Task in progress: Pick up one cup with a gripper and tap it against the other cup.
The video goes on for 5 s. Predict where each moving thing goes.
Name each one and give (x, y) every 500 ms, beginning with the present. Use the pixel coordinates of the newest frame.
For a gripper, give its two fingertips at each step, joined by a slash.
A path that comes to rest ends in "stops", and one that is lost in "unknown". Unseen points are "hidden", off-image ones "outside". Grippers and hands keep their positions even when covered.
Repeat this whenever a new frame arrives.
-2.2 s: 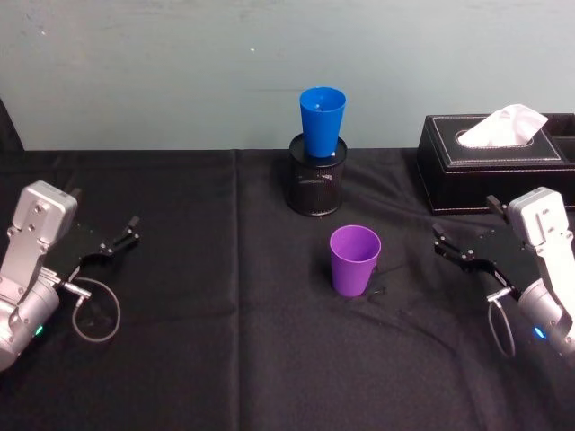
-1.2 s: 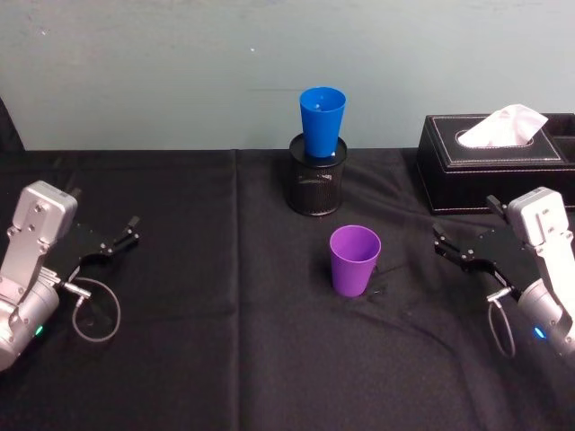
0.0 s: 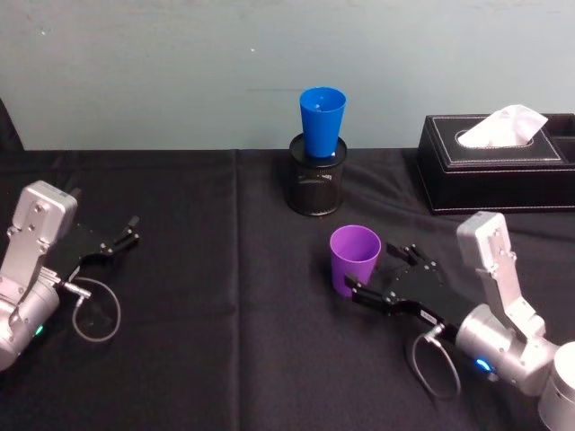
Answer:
purple plastic cup: (354, 260) (354, 259) (353, 255) (357, 212) (358, 195) stops
robot's right gripper: (347, 277)/(388, 246) (331, 261)/(370, 236) (334, 257)/(365, 238) (336, 206)/(369, 185) (336, 192)/(369, 172) stops

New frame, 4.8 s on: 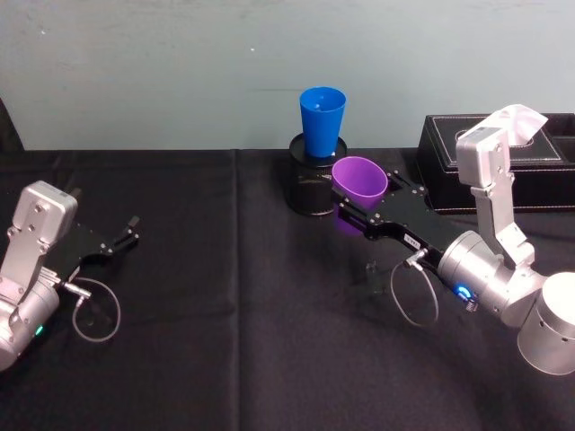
purple plastic cup: (358, 194) (357, 194) (356, 195) (350, 190) (338, 169) (333, 156) (331, 152) stops
robot's right gripper: (336, 192)/(370, 172) (336, 192)/(370, 172) (336, 192)/(370, 172) (328, 191)/(360, 172) (318, 162)/(351, 147) (312, 147)/(344, 133) (308, 140)/(341, 126) stops

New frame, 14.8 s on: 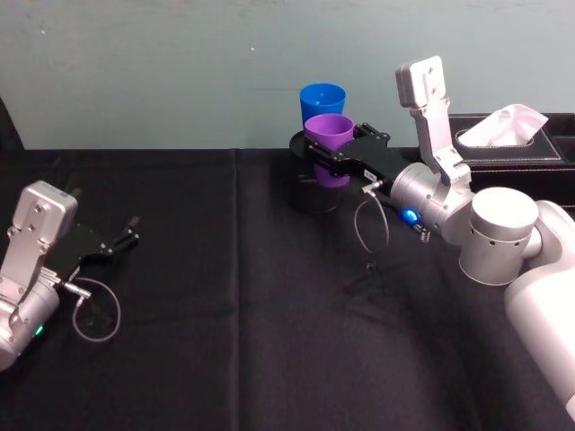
purple plastic cup: (330, 148) (330, 148) (330, 148) (330, 148) (332, 157) (337, 195) (342, 240) (345, 253) (348, 258) stops
robot's right gripper: (309, 140)/(342, 126) (309, 140)/(342, 126) (309, 140)/(342, 126) (309, 140)/(342, 126) (308, 138)/(340, 124) (321, 186)/(353, 170) (317, 247)/(349, 227) (324, 249)/(358, 229) (326, 244)/(371, 220) (386, 202)/(438, 184) (397, 207)/(449, 191)

